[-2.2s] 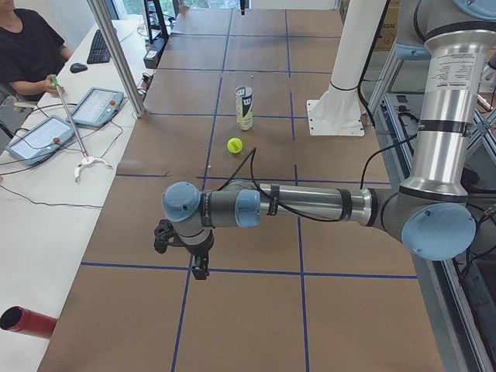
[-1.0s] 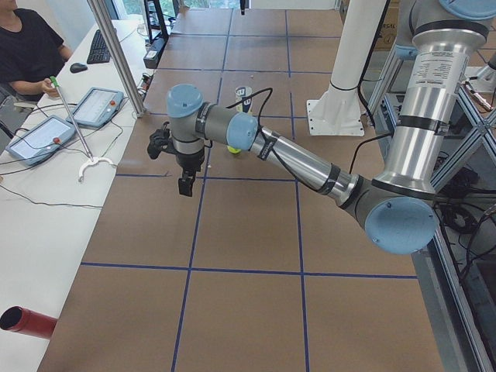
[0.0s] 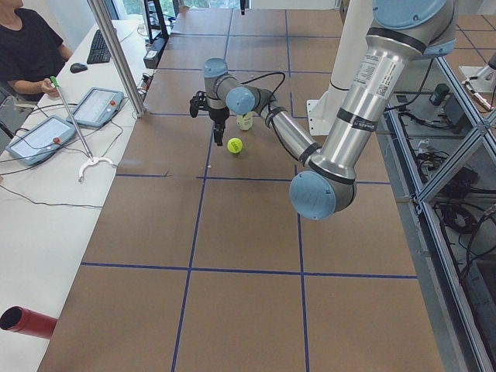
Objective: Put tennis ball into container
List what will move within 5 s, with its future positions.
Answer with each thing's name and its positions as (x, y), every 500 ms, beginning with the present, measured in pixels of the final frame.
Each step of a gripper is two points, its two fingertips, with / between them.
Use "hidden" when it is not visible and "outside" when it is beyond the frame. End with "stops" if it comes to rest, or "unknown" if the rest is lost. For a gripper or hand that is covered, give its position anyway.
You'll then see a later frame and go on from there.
yellow tennis ball: (235, 146) (235, 146) (235, 146) (235, 146) (234, 143) (230, 134) (228, 124) (237, 99) (245, 74) (244, 76) (243, 80)
robot's left gripper: (220, 146)/(223, 130) (227, 150)/(228, 135) (232, 150)/(233, 136) (233, 153)/(233, 138) (236, 154)/(236, 140) (235, 153)/(235, 142) (227, 133)/(227, 123) (233, 99)/(232, 88) (247, 80)/(244, 71) (246, 85)/(243, 76) (244, 91)/(242, 82)

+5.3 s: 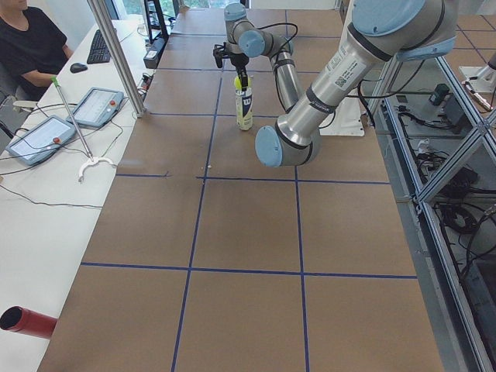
yellow tennis ball: (242, 83) (242, 88) (243, 93) stops
robot's left gripper: (244, 92)/(241, 82) (245, 92)/(242, 78) (244, 94)/(243, 80) (217, 112)/(222, 96) (194, 158)/(202, 139) (194, 226)/(204, 203) (209, 259)/(217, 232) (221, 270)/(227, 243) (228, 279)/(234, 251) stops

